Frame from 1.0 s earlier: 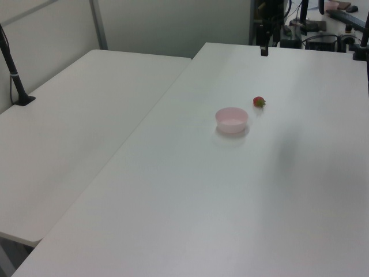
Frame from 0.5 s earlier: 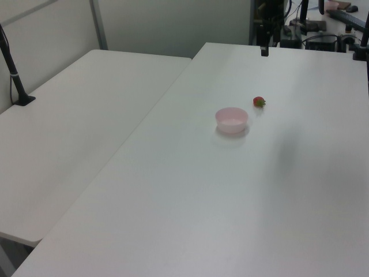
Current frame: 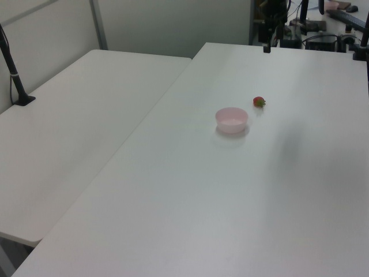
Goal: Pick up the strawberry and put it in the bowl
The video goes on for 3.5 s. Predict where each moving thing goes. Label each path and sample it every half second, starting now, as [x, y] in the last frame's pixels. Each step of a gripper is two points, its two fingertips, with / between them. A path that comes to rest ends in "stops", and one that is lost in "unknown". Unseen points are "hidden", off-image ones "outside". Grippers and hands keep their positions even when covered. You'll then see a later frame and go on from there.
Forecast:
red strawberry: [259, 102] [259, 102] [259, 102] [259, 102] [253, 101] [240, 98] [227, 123] [227, 124]
gripper: [280, 40]/[268, 52] [279, 48]/[263, 59] [272, 81]/[255, 88] [268, 97]/[251, 102] [259, 96]/[250, 99] [243, 99]/[234, 102] [244, 96]/[227, 103] [262, 69]/[249, 81]

